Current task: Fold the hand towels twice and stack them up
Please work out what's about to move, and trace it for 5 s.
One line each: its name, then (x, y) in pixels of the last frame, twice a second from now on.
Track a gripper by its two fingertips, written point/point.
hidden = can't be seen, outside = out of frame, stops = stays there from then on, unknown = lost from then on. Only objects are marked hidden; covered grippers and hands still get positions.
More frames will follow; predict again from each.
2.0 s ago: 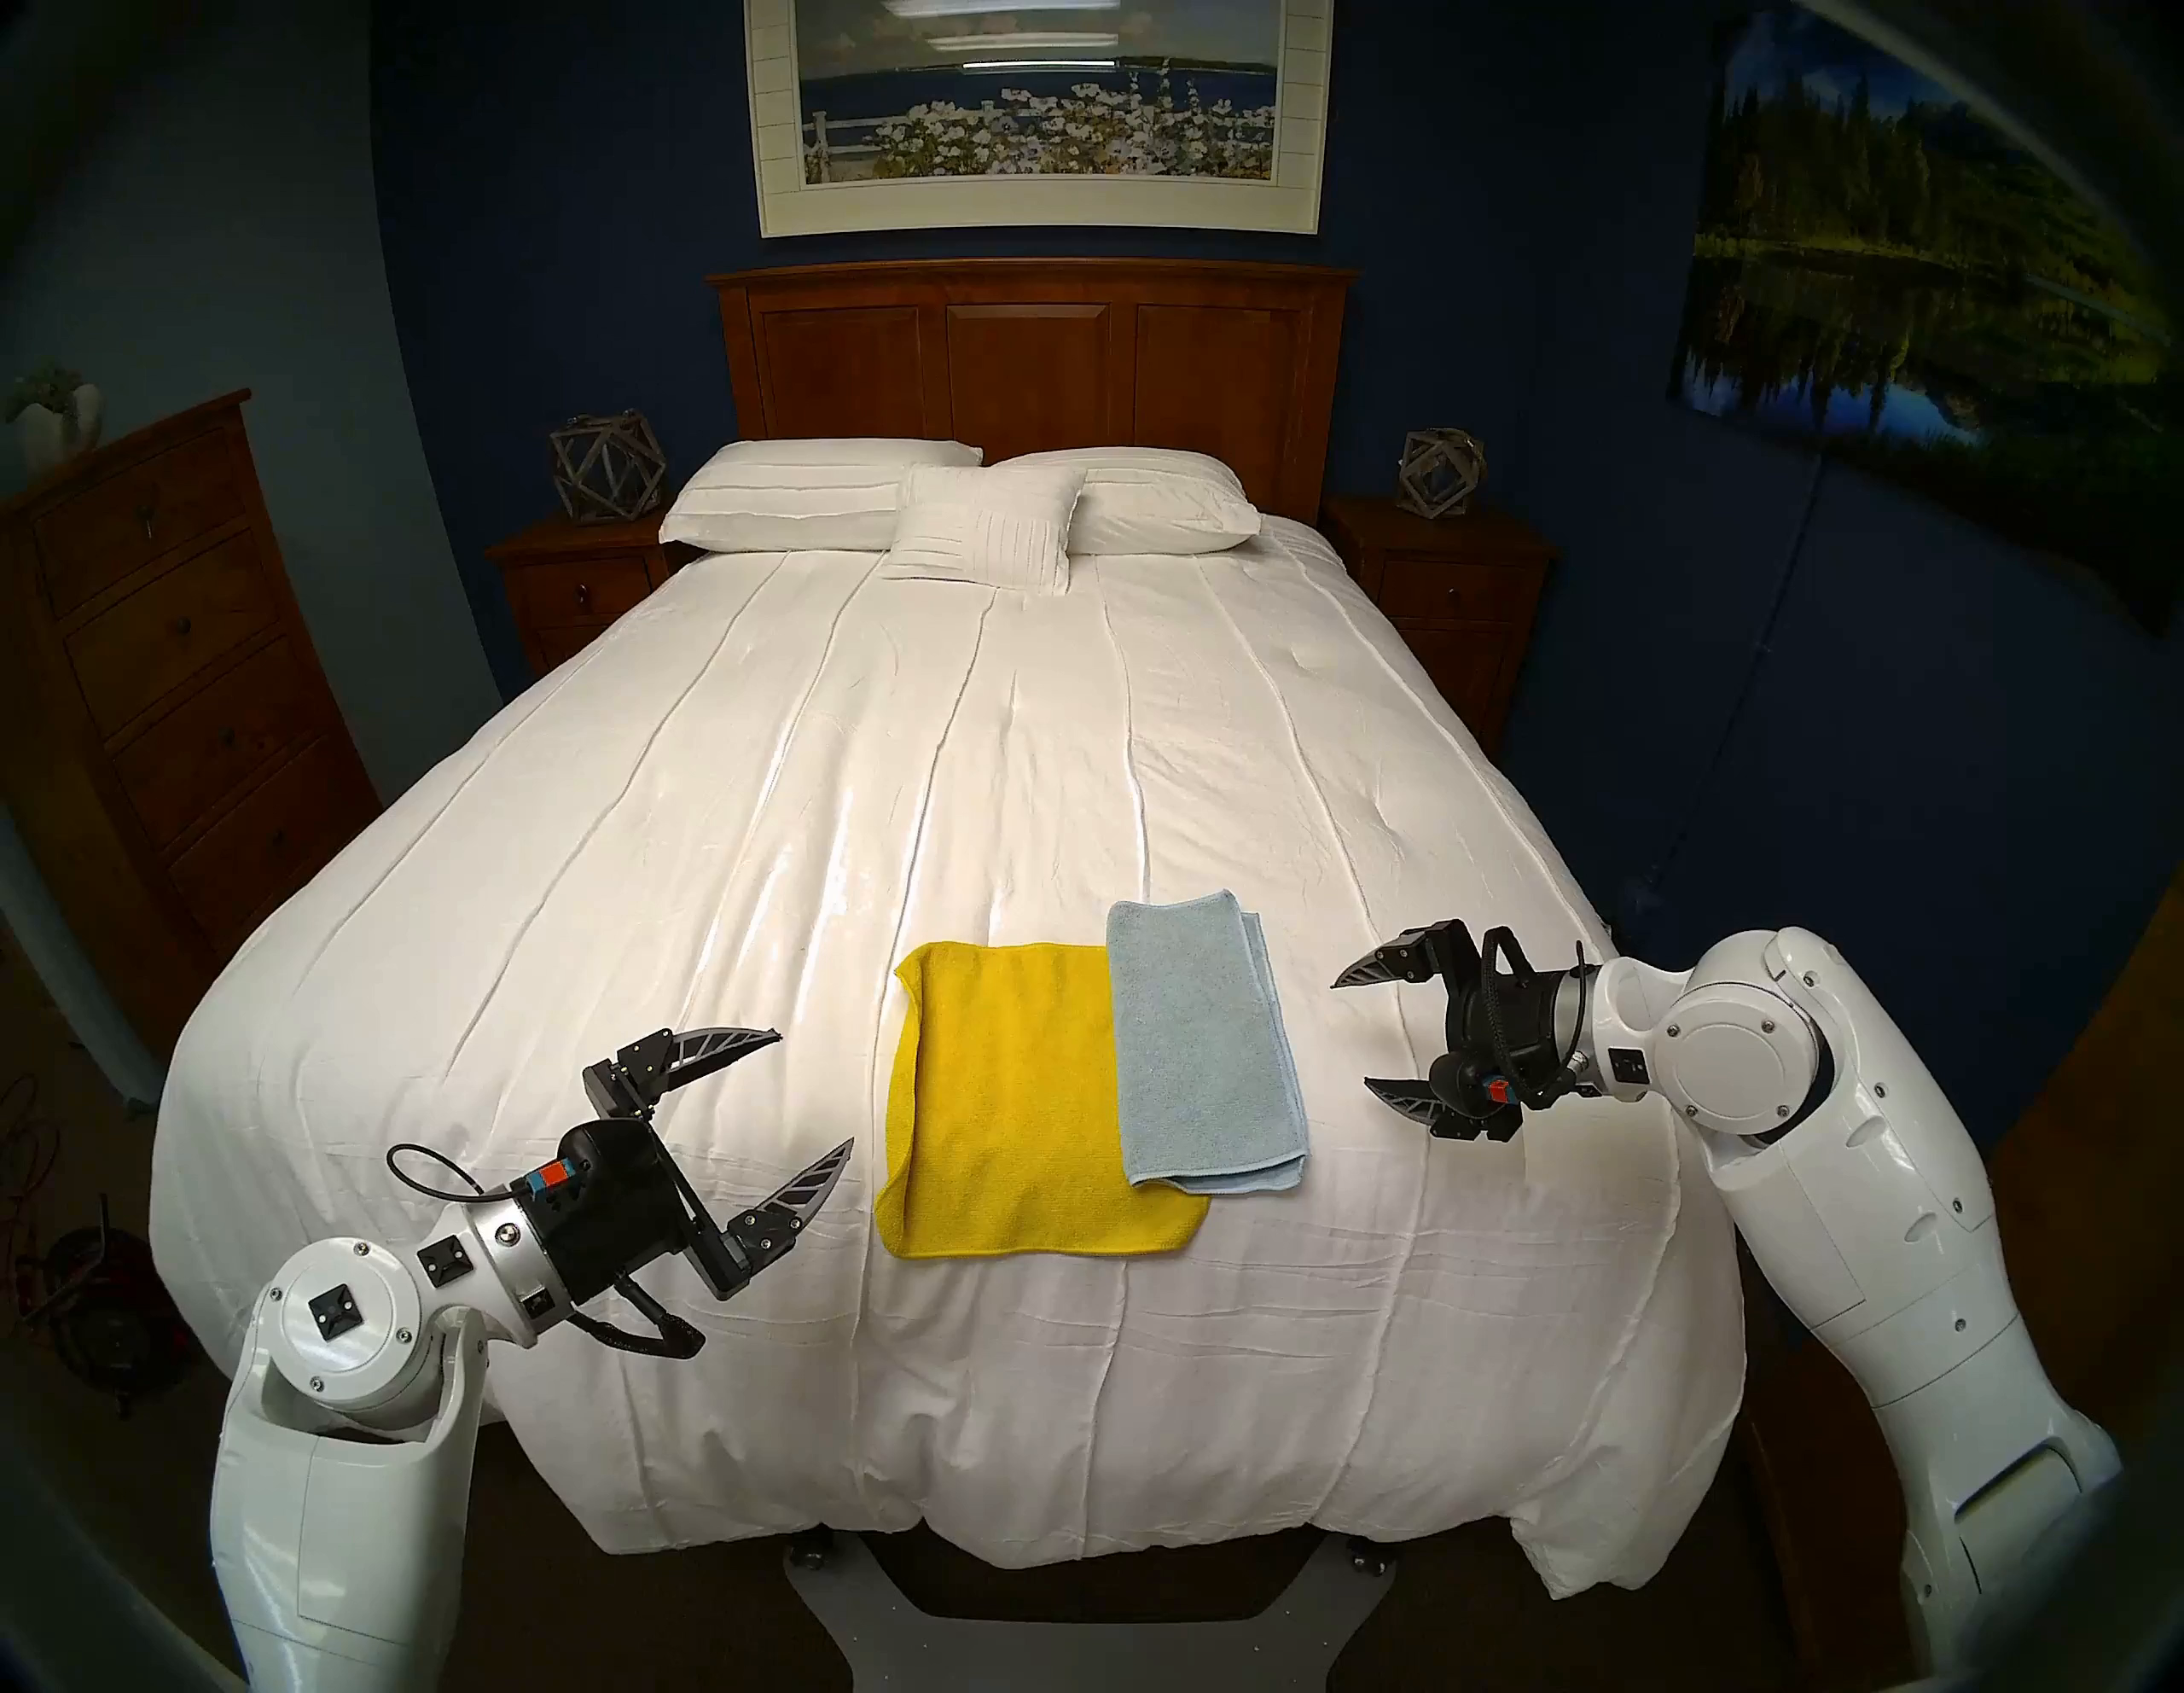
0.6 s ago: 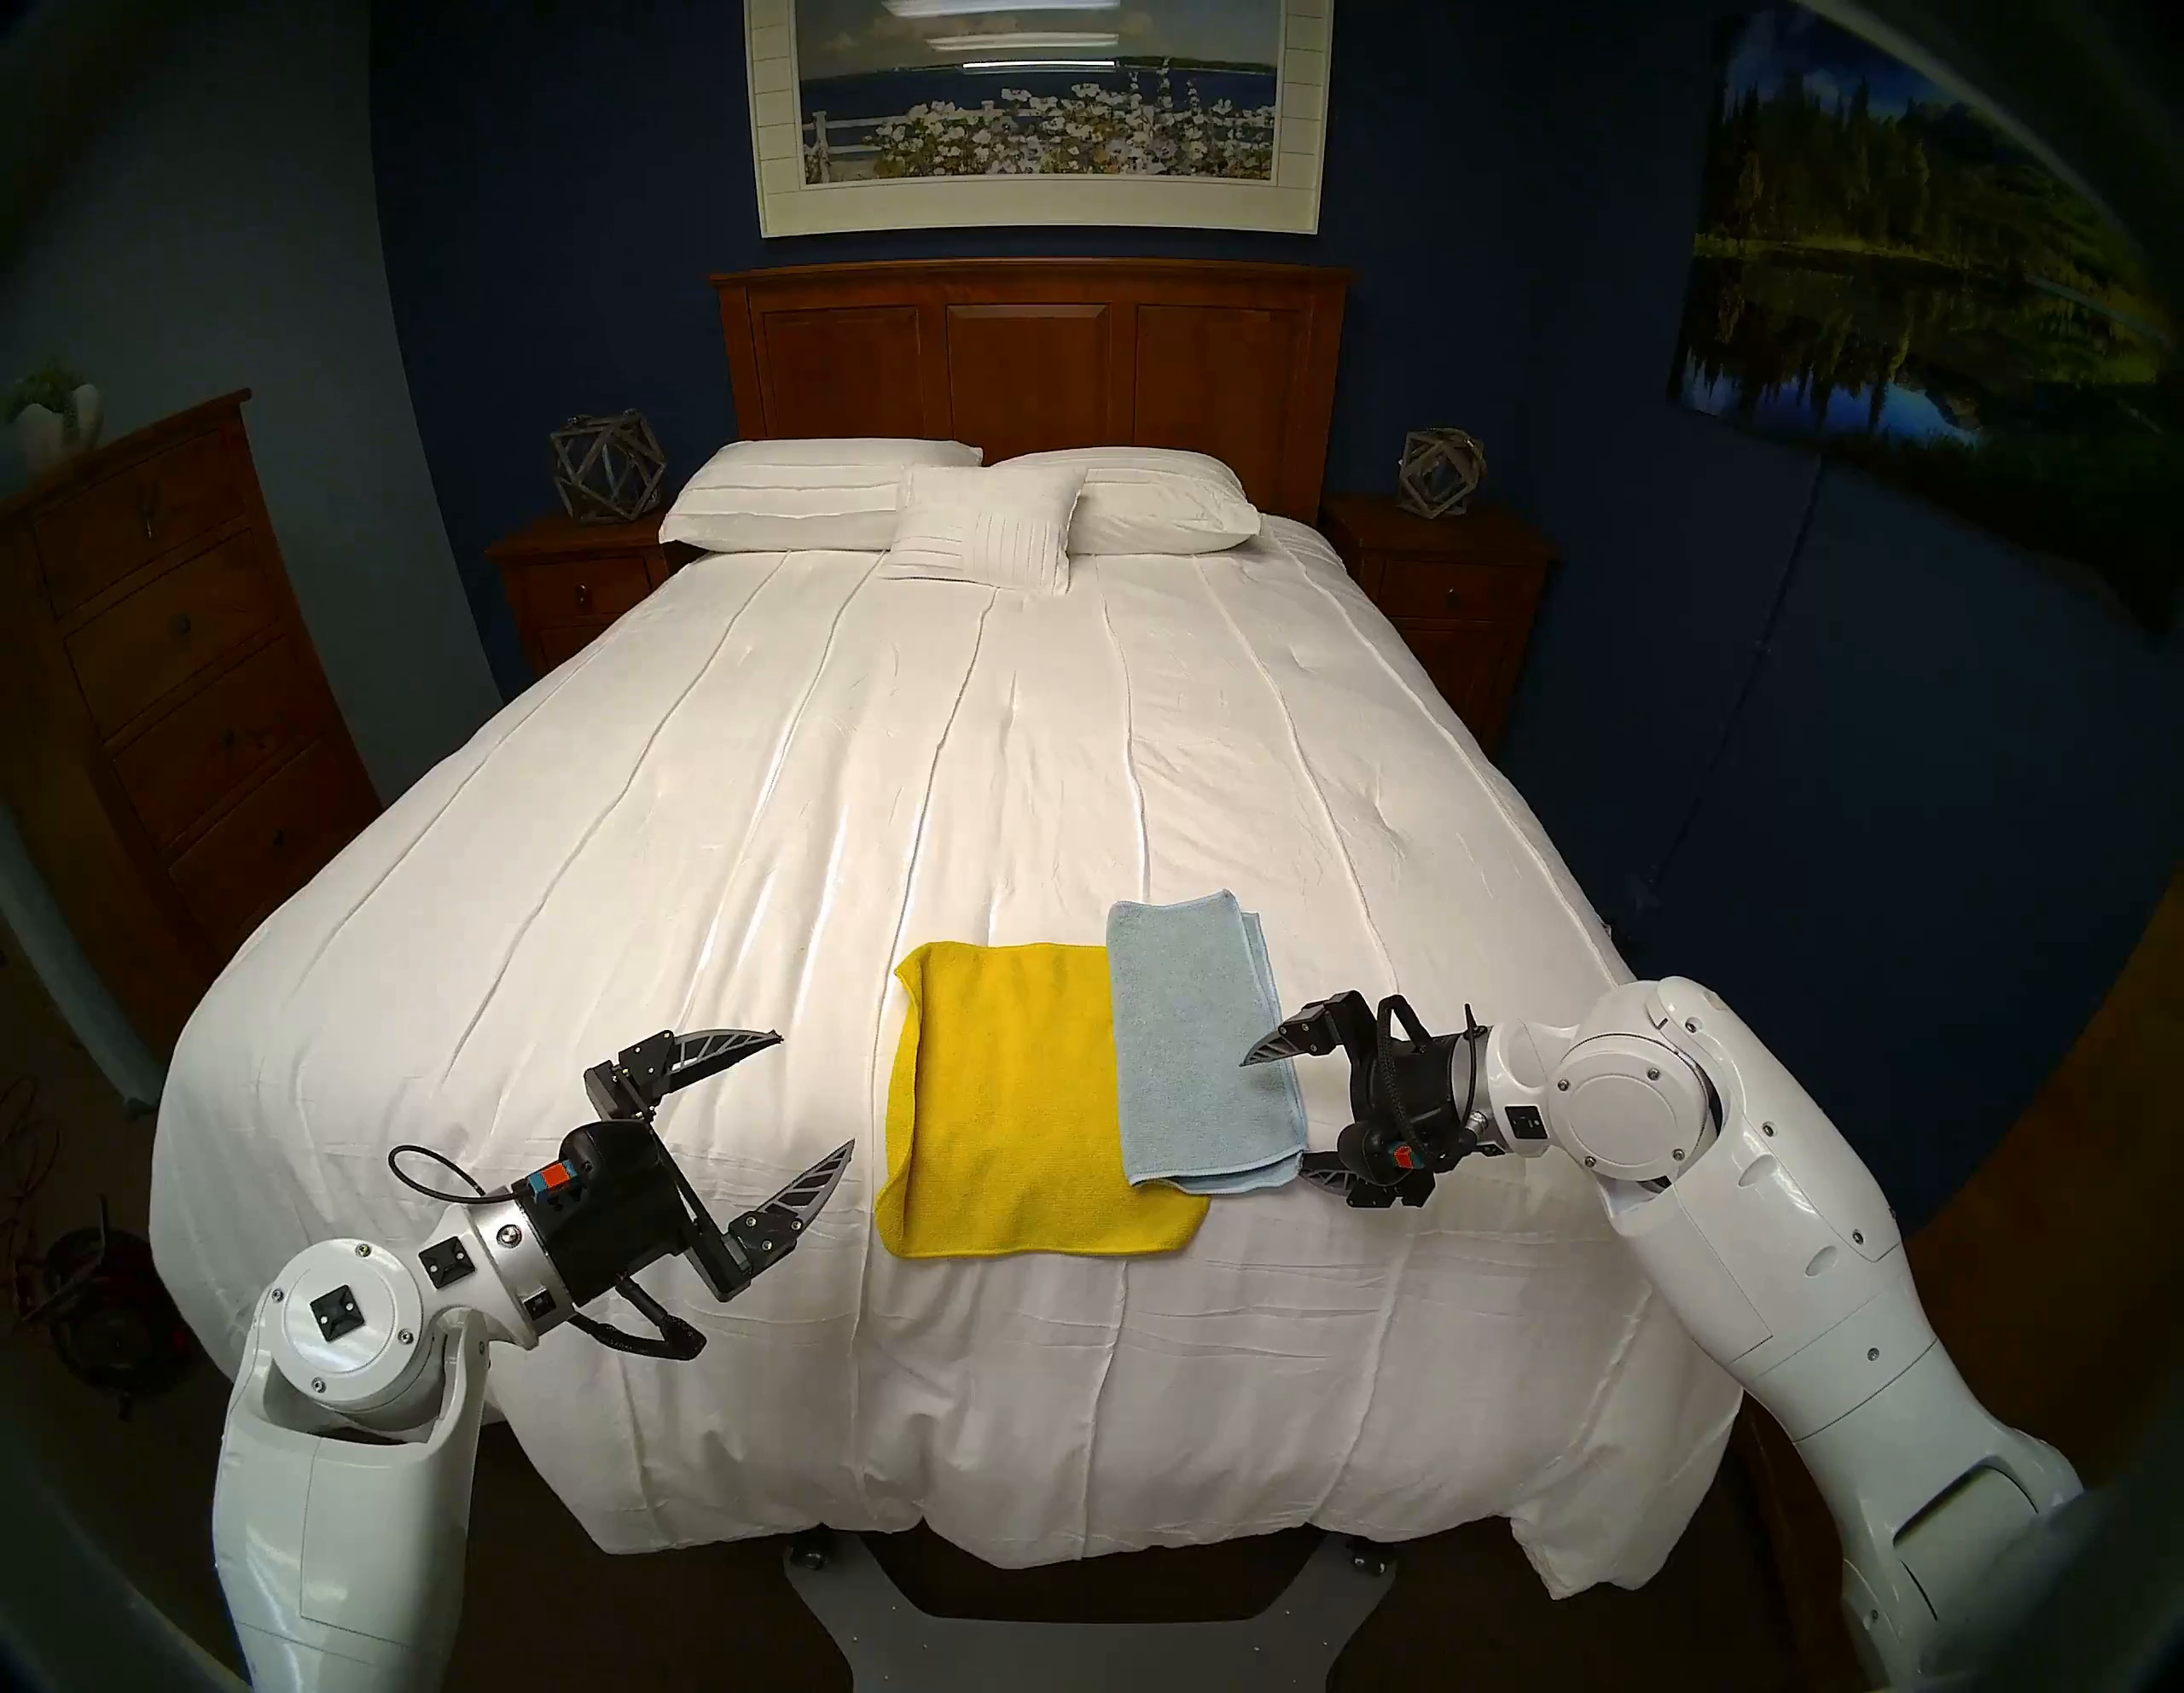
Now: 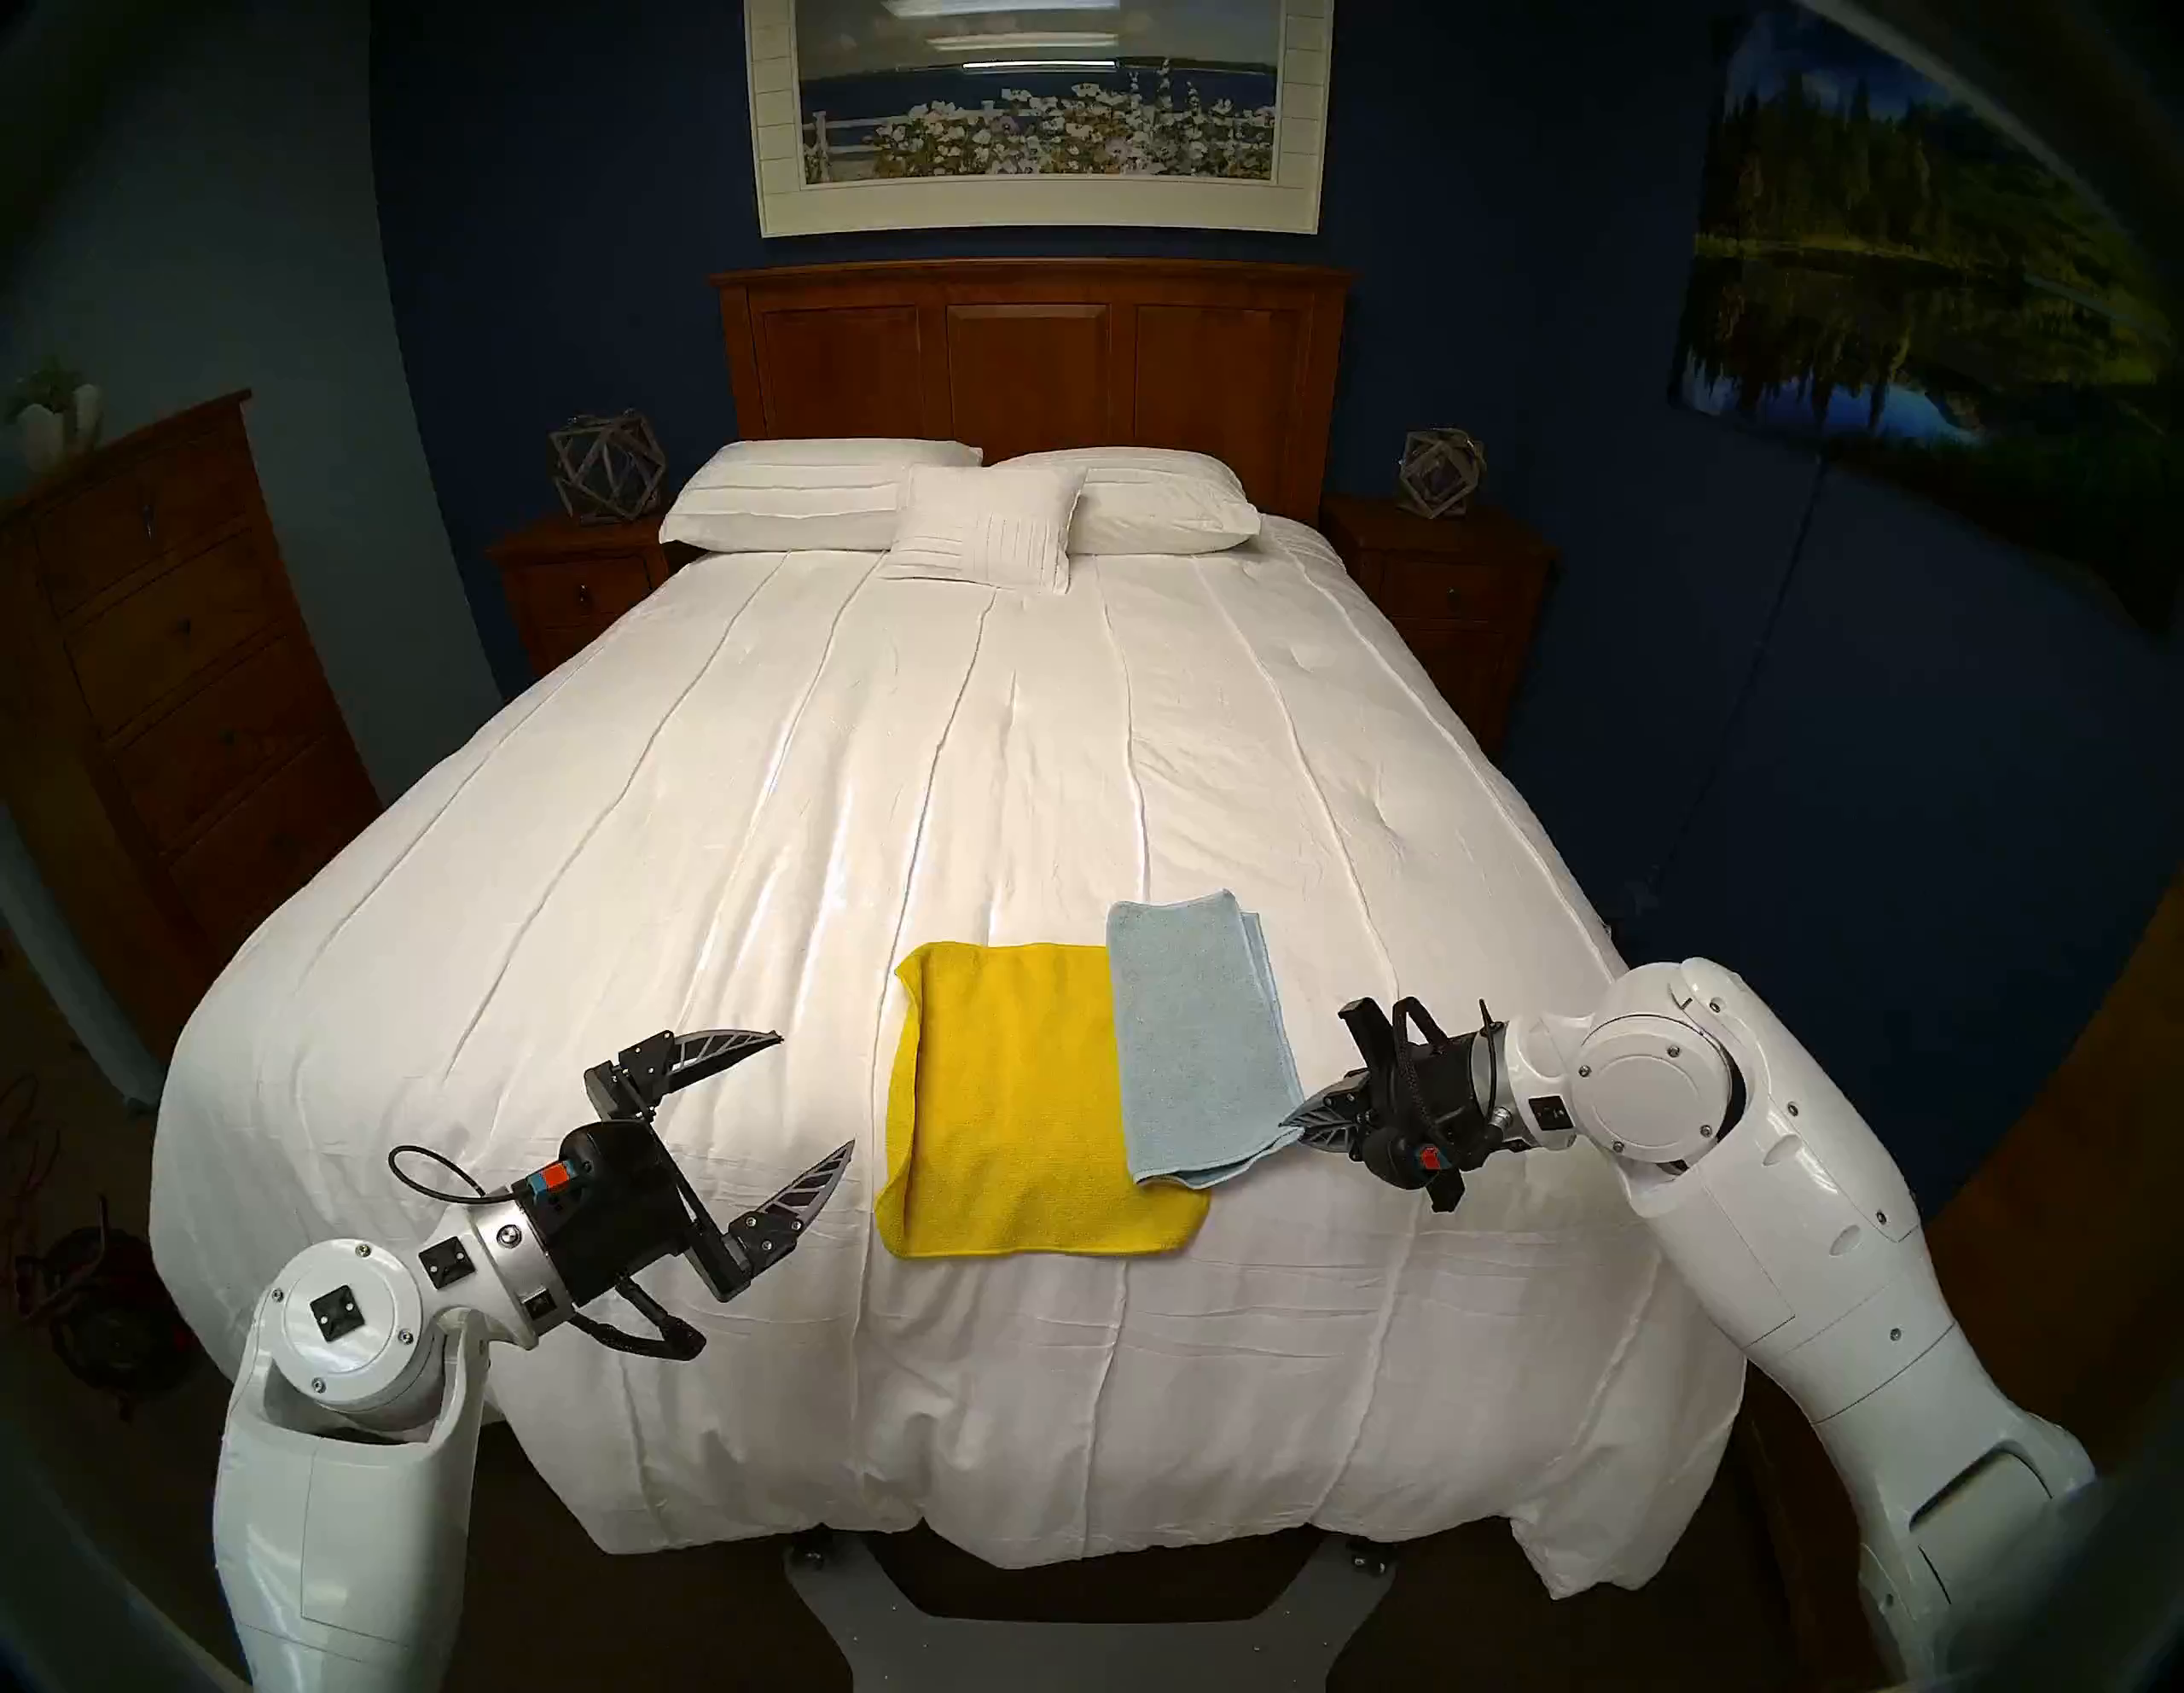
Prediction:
light blue hand towel: (1201, 1041) (1232, 1048) (1218, 1021) (1215, 990) stops
robot's right gripper: (1279, 1110)/(1295, 1143) (1338, 1093)/(1339, 1097) (1302, 1015)/(1303, 1018) (1288, 940)/(1288, 943) (1252, 907)/(1253, 911) (1229, 897)/(1230, 906) (1221, 862)/(1236, 949) (1263, 836)/(1286, 922) (1268, 788)/(1284, 880) (1273, 869)/(1297, 960) (1259, 930)/(1290, 1026)

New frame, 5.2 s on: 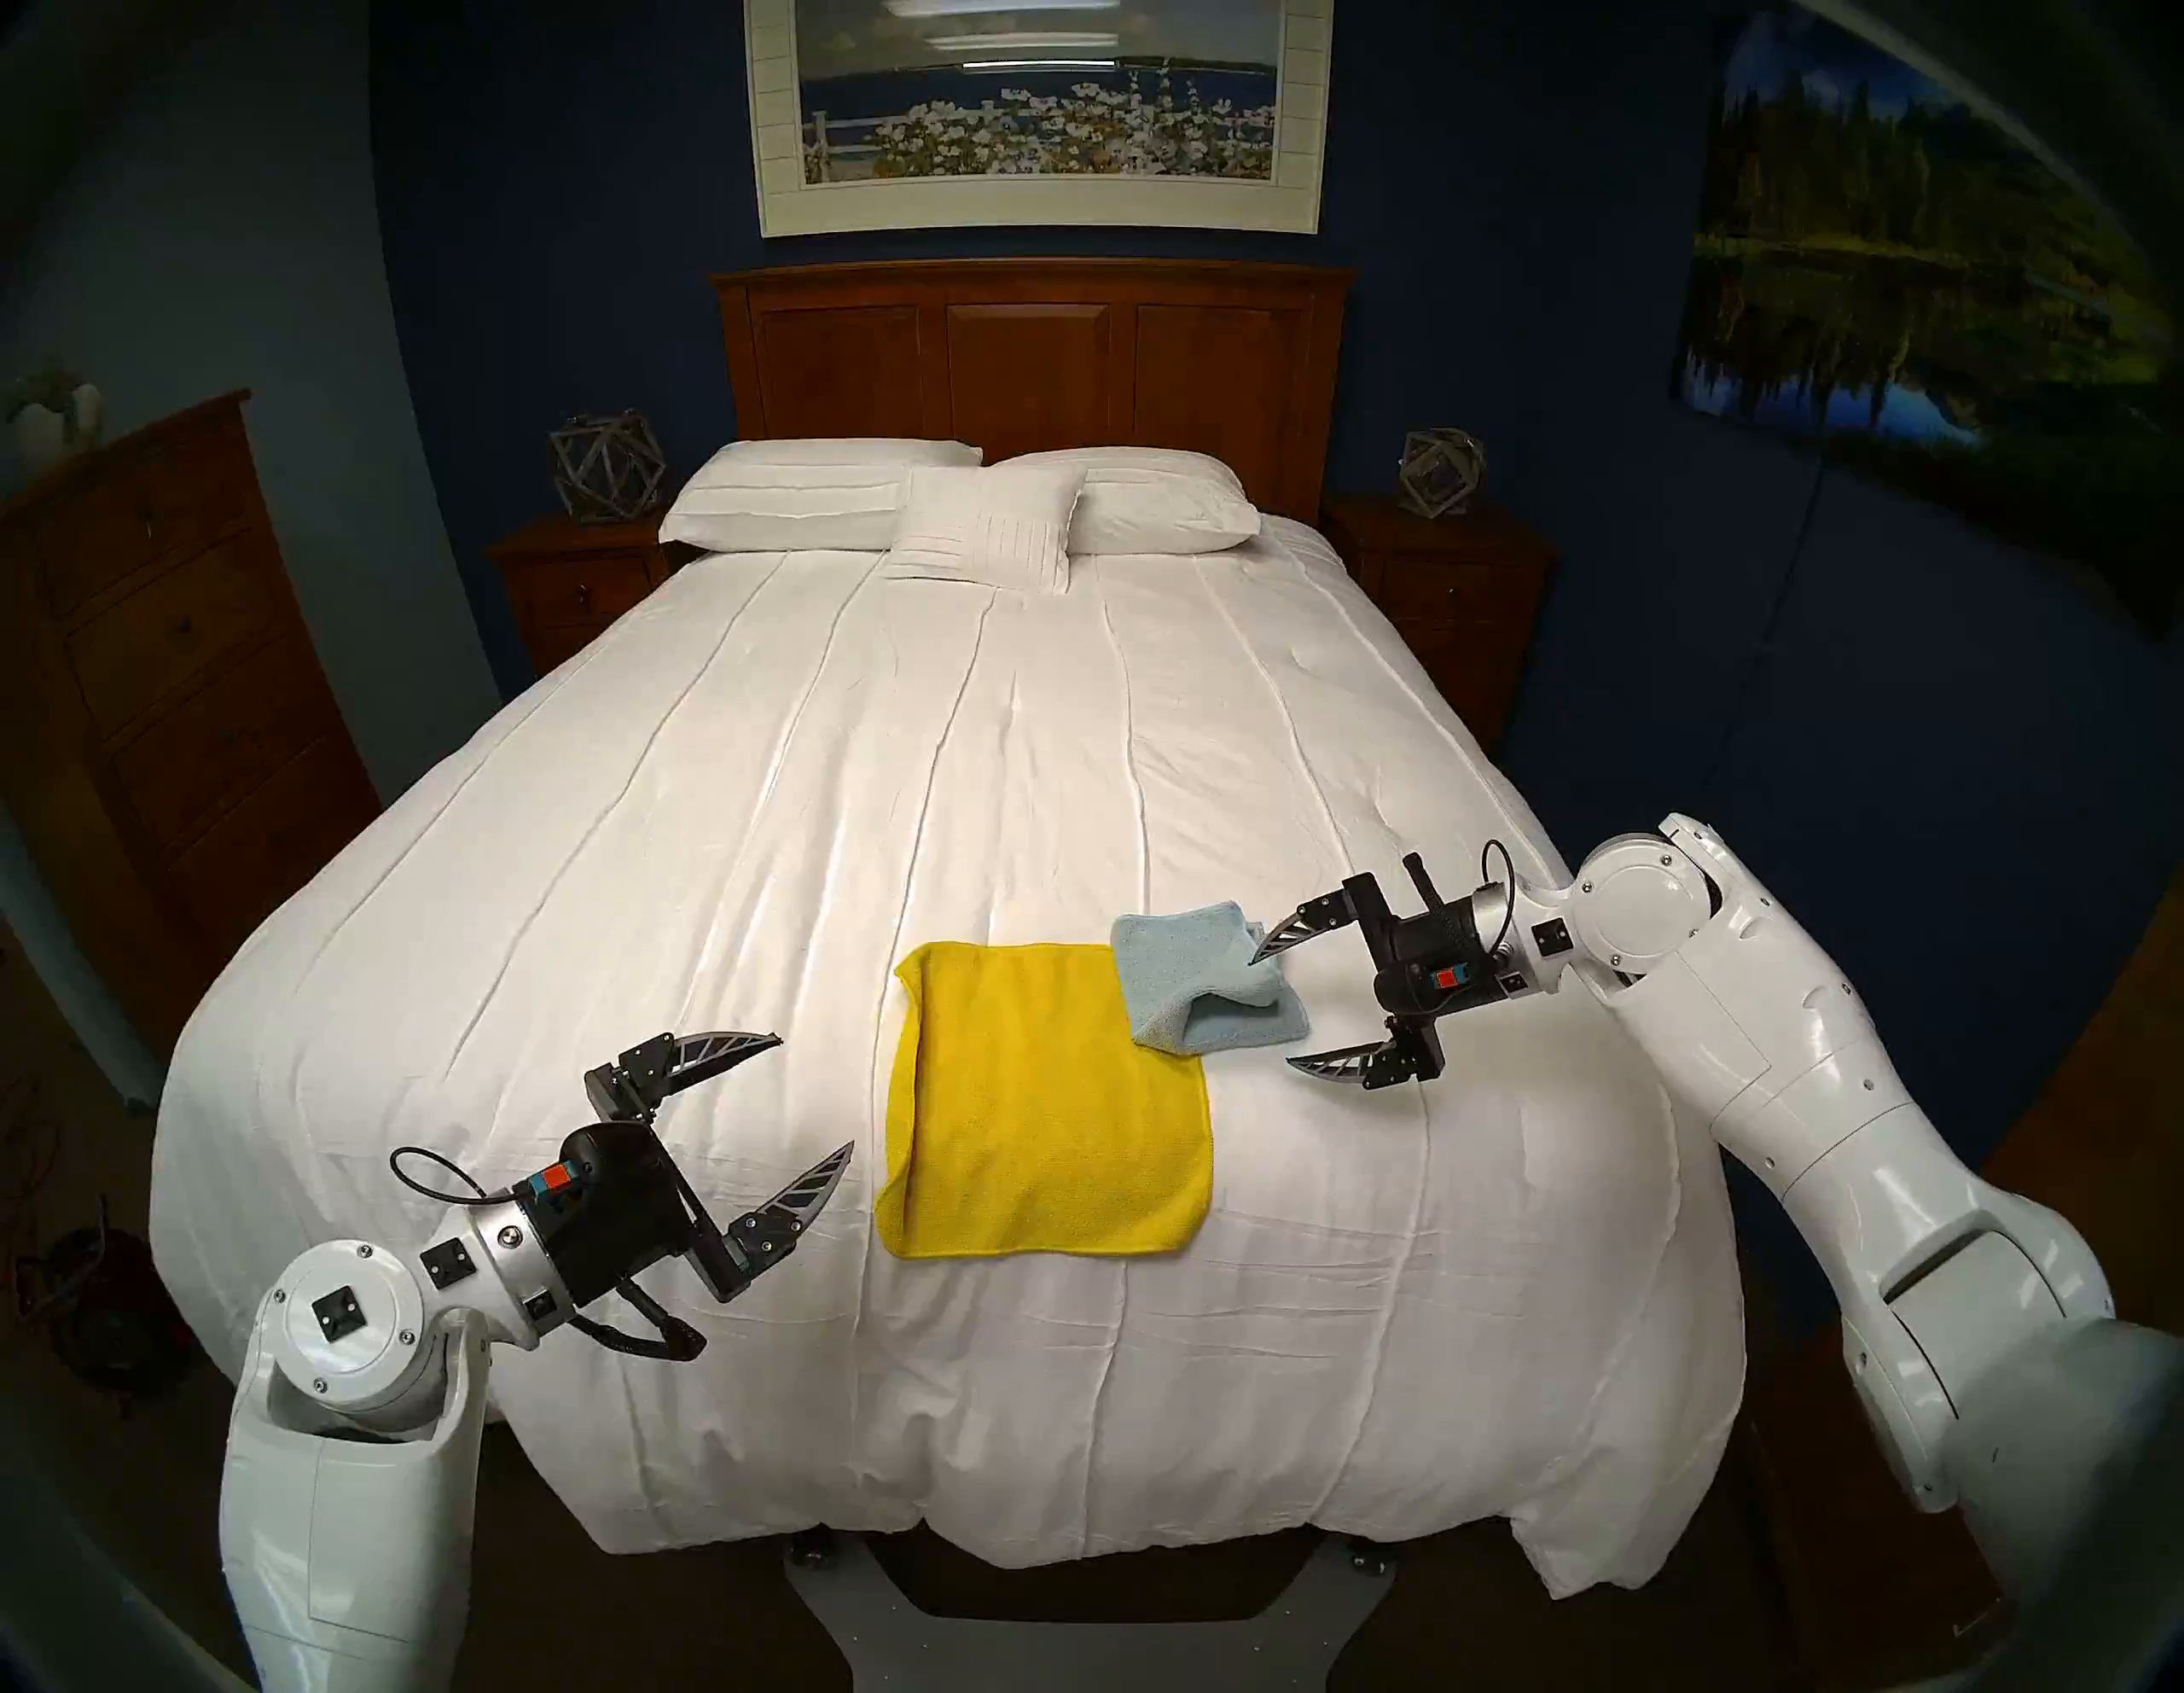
robot's right gripper: (1252, 963)/(1289, 1060) (1248, 947)/(1282, 1041) (1235, 916)/(1265, 1010) (1219, 937)/(1229, 966) (1168, 912)/(1172, 923) (1145, 897)/(1153, 920) (1254, 815)/(1279, 903) (1302, 833)/(1318, 925) (1275, 919)/(1300, 1011) (1271, 993)/(1308, 1085) (1275, 955)/(1303, 1049)

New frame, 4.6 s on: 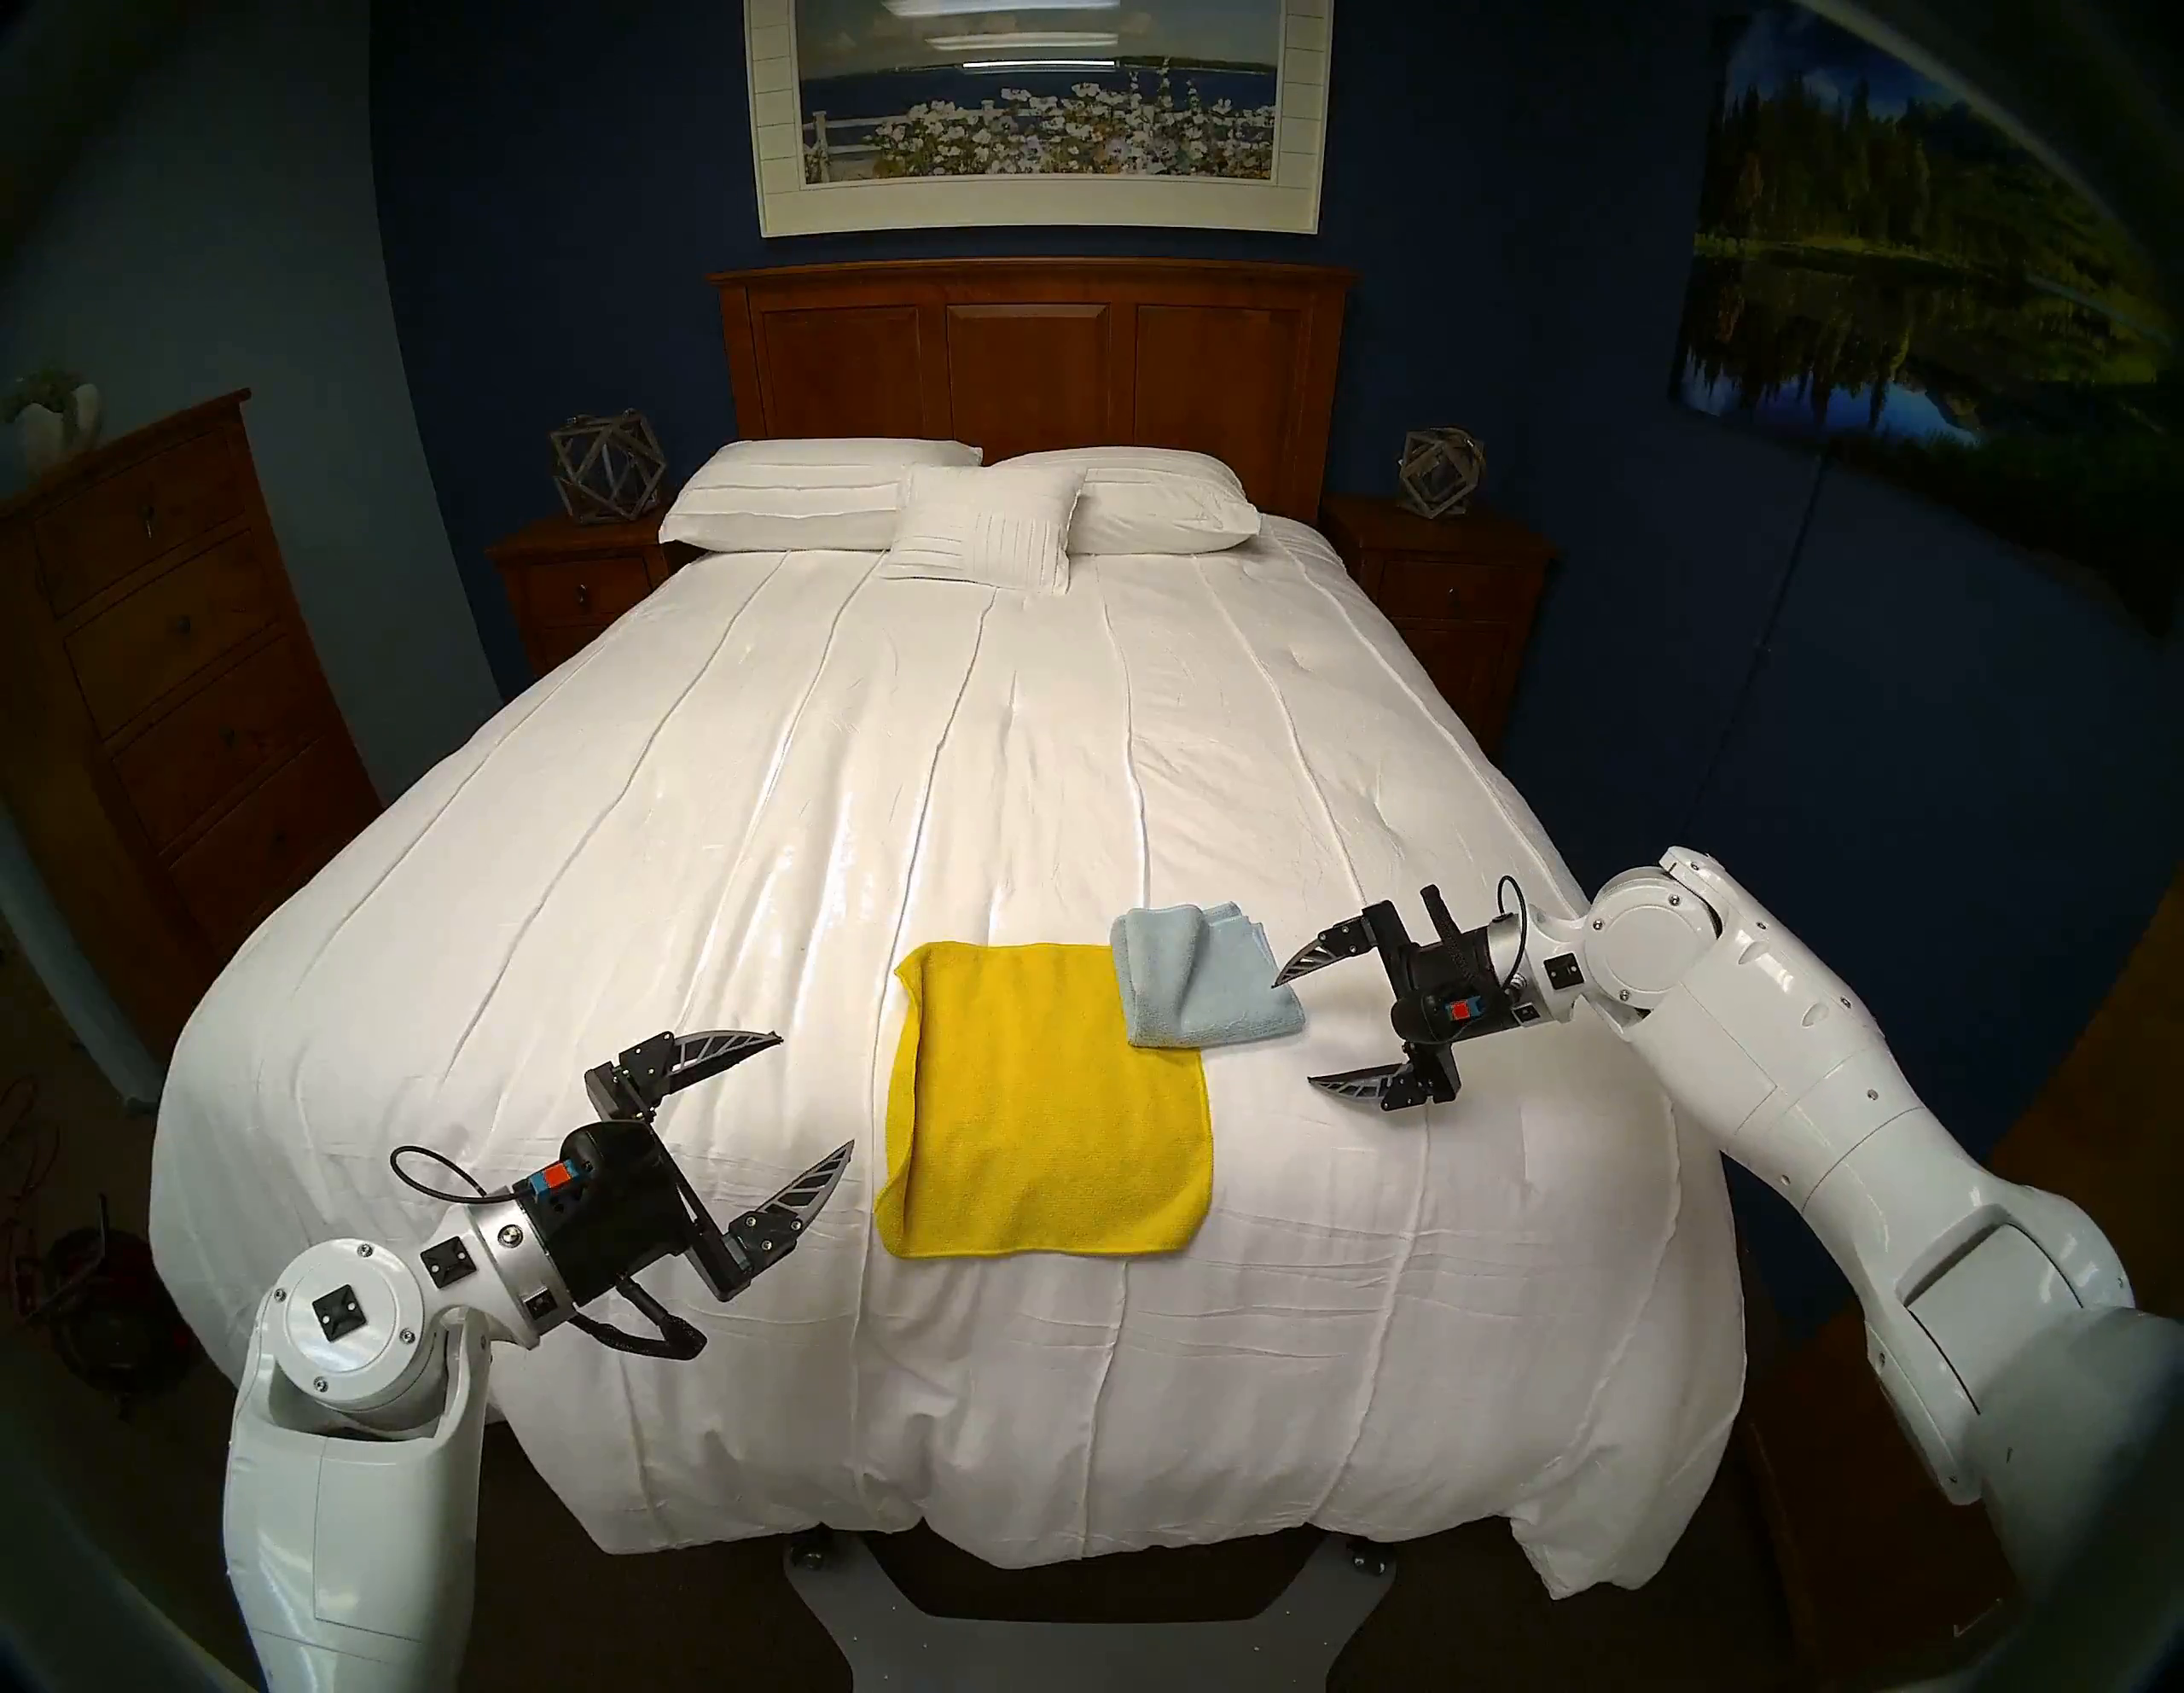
light blue hand towel: (1205, 980) (1205, 980) (1205, 980) (1259, 983) (1315, 985) (1348, 987) (1348, 987) (1348, 987) (1348, 987) hidden hidden
robot's right gripper: (1275, 986)/(1310, 1079) (1269, 950)/(1294, 1043) (1256, 969)/(1284, 1054) (1344, 1000)/(1345, 1004) (1431, 1002)/(1432, 1005) (1382, 975)/(1422, 1066) (1240, 1000)/(1283, 1089) (1176, 1005)/(1223, 1089) (1142, 998)/(1195, 1076) (1150, 1025)/(1158, 1038) (1063, 986)/(1065, 989)

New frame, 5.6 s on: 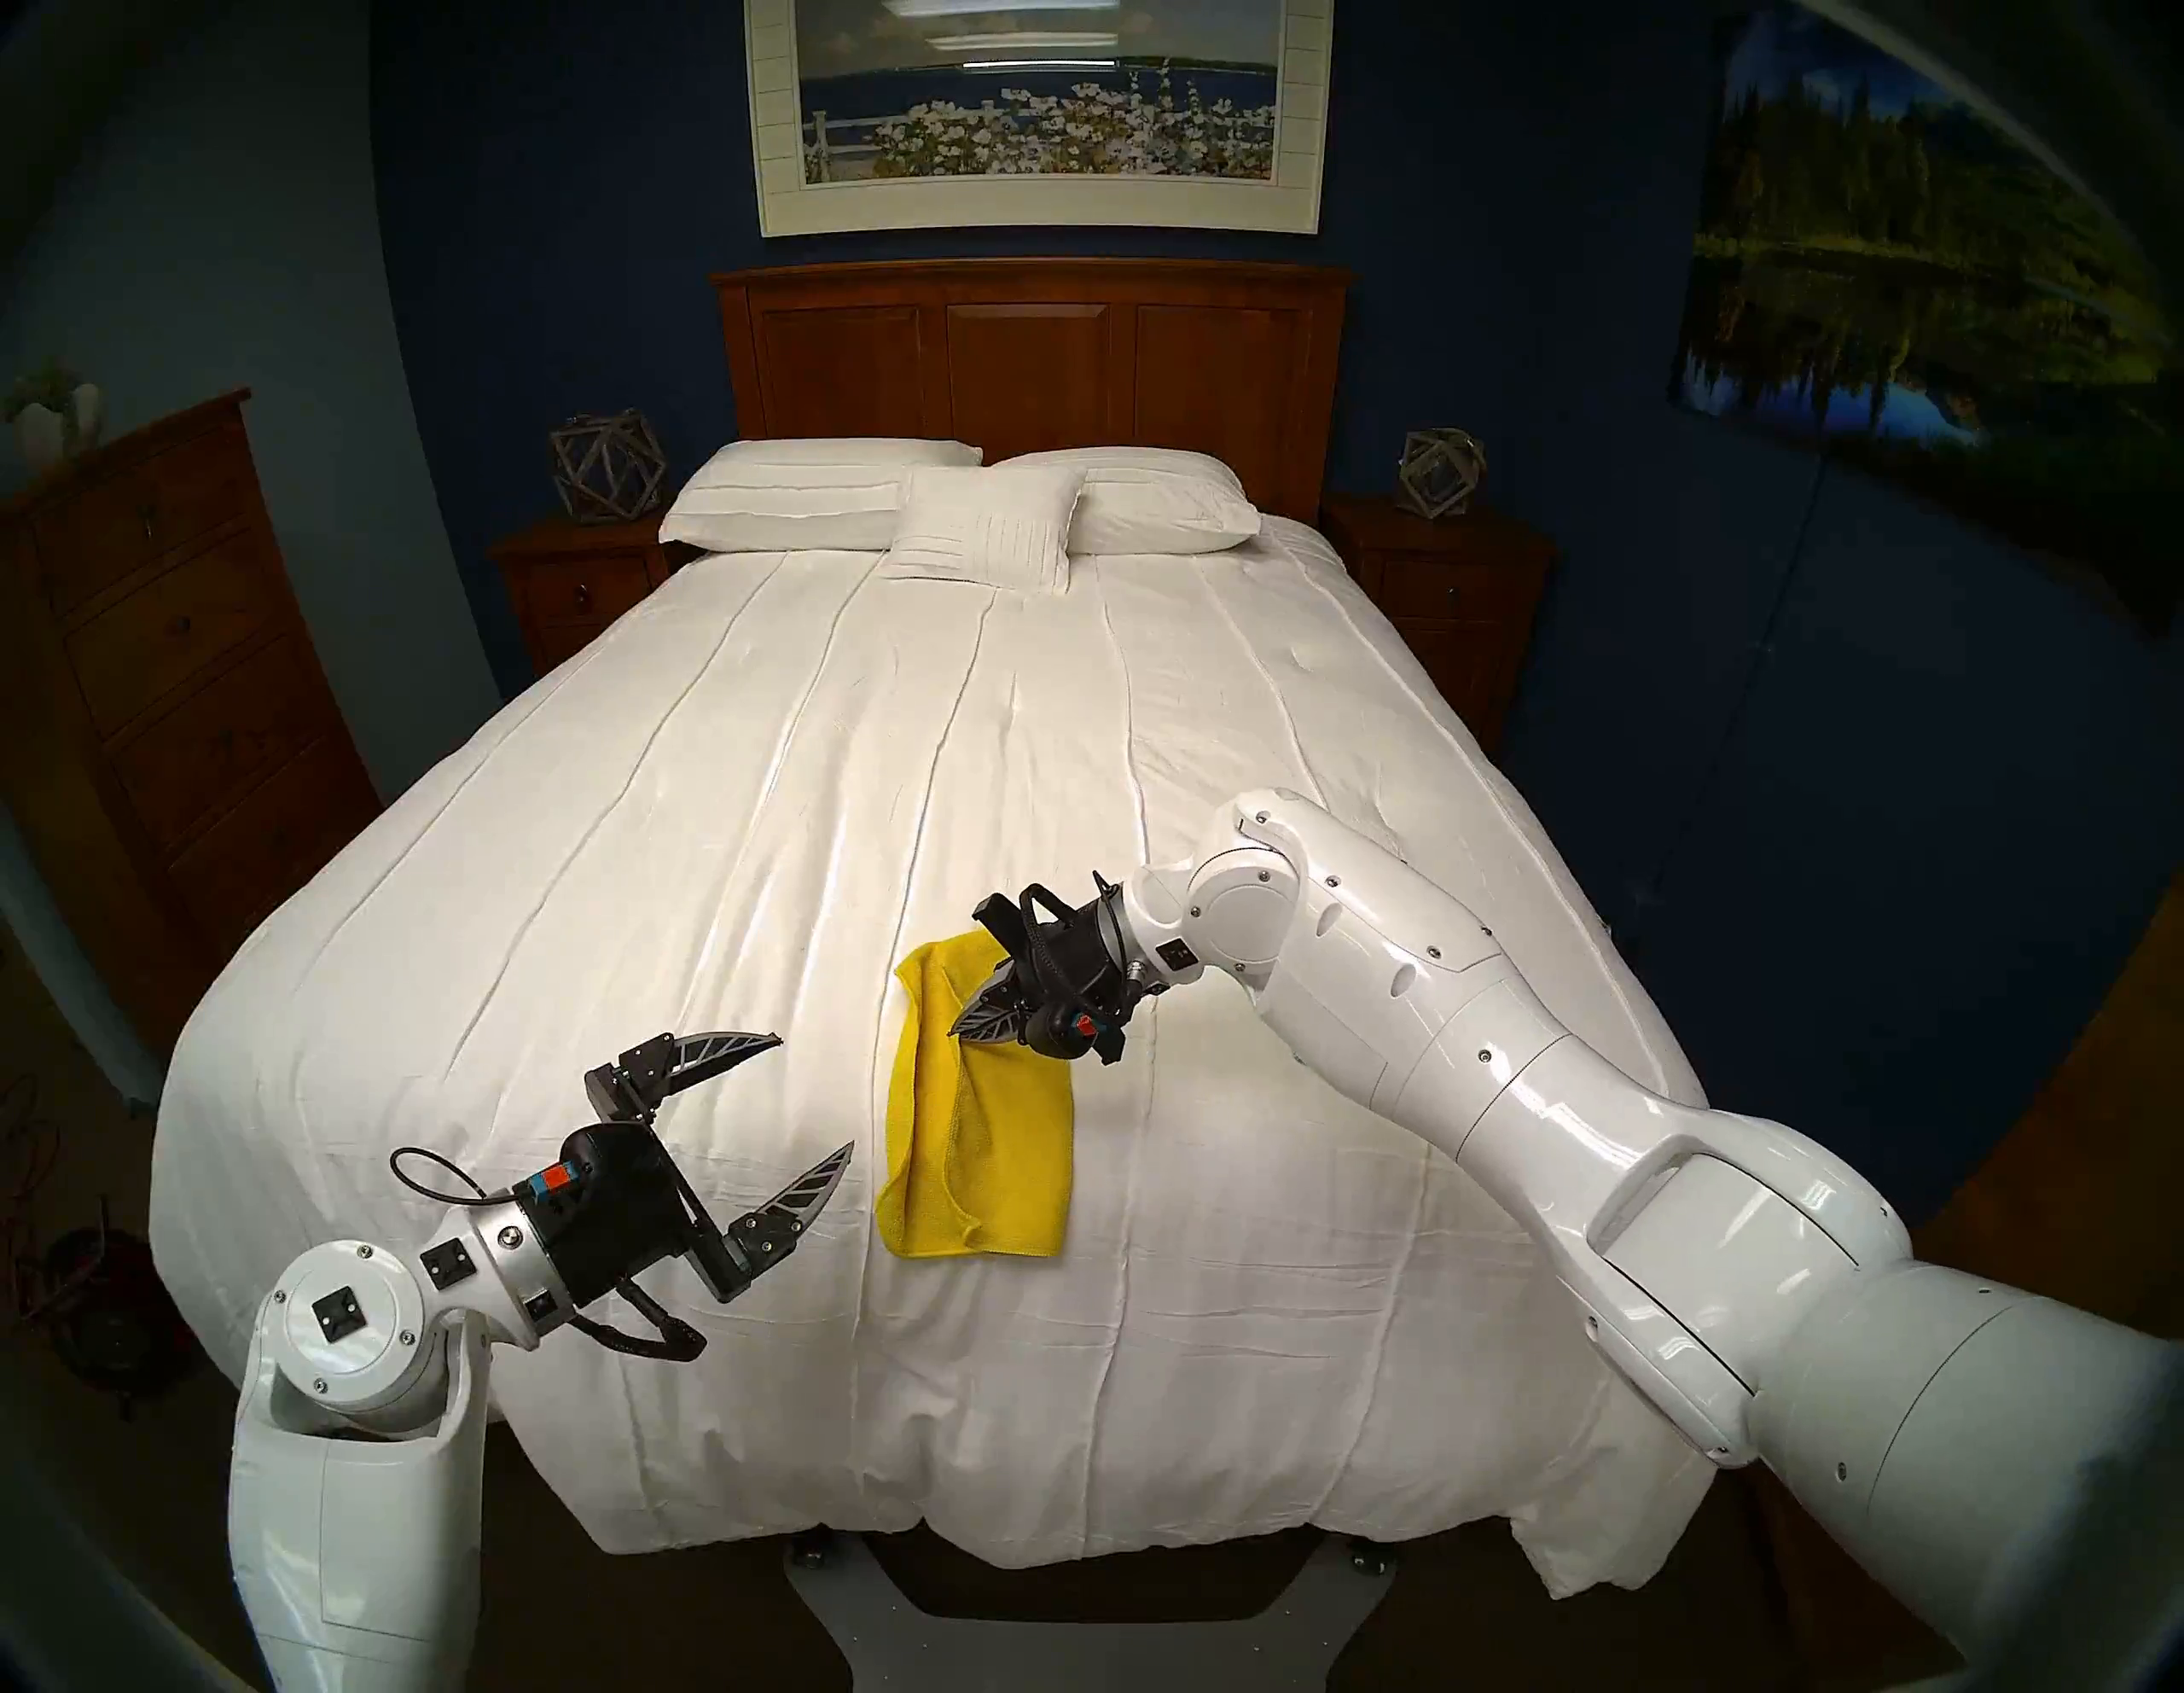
robot's left gripper: (779, 1043)/(852, 1140) (779, 1043)/(852, 1140) (779, 1042)/(852, 1139) (779, 1042)/(852, 1139) (779, 1042)/(852, 1139) (779, 1042)/(852, 1139) (779, 1043)/(852, 1140) (711, 1057)/(789, 1151) (710, 1095)/(783, 1191) stops
robot's right gripper: (951, 1033)/(954, 1037) (914, 982)/(983, 1052) (1044, 995)/(1115, 1054) (1052, 1087)/(1129, 1136) (1061, 1132)/(1144, 1176) (971, 1212)/(1069, 1244) (975, 1197)/(1071, 1229) (985, 1195)/(1080, 1225) (990, 1198)/(1082, 1219) (968, 1214)/(1060, 1234) (1003, 1238)/(1097, 1251)

